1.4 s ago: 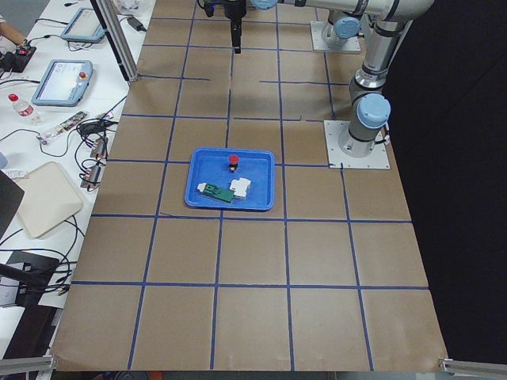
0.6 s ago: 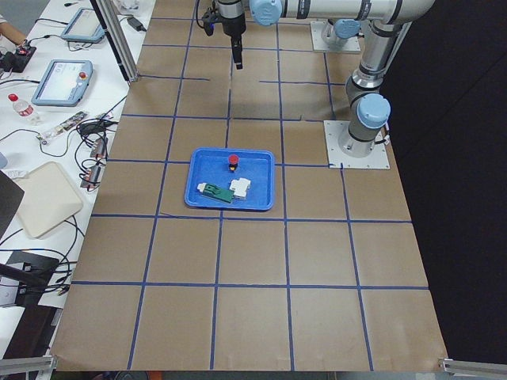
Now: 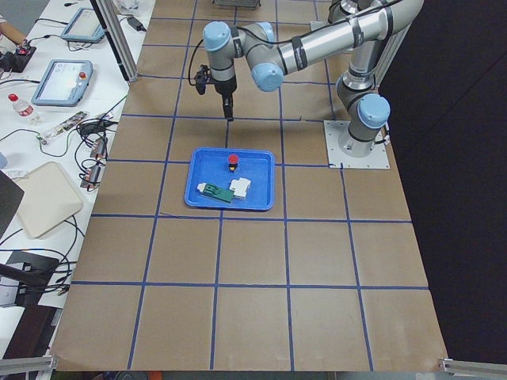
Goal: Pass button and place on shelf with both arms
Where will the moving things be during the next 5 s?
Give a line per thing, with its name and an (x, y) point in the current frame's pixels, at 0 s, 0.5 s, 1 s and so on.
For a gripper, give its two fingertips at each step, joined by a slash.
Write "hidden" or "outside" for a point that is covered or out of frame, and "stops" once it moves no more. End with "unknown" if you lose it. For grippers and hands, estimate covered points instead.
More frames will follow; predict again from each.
robot's left gripper: (231, 123)/(231, 105) (234, 155)/(236, 137) (232, 166)/(235, 149) (232, 168)/(235, 152) (231, 162)/(232, 154) (228, 131)/(228, 122) (223, 69)/(218, 59) (229, 23)/(223, 14) (233, 6)/outside outside outside

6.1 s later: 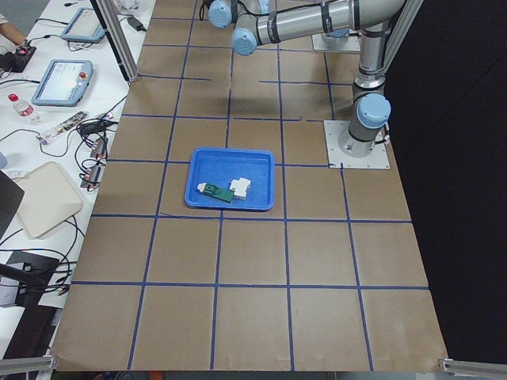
robot's left gripper: outside outside outside outside outside outside outside outside (227, 18)/outside (221, 36)/(216, 17) (225, 51)/(226, 34)

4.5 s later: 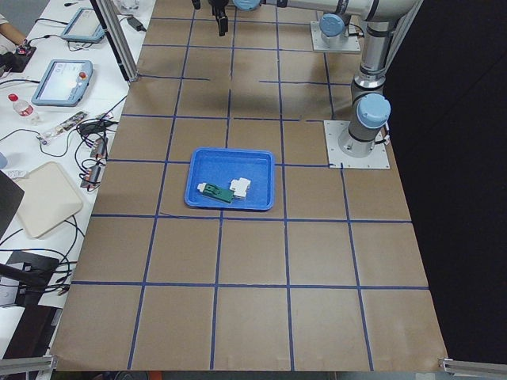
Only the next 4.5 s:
robot's left gripper: (222, 34)/(215, 14) (224, 50)/(224, 34) (234, 54)/(235, 37) (240, 56)/(240, 39) stops

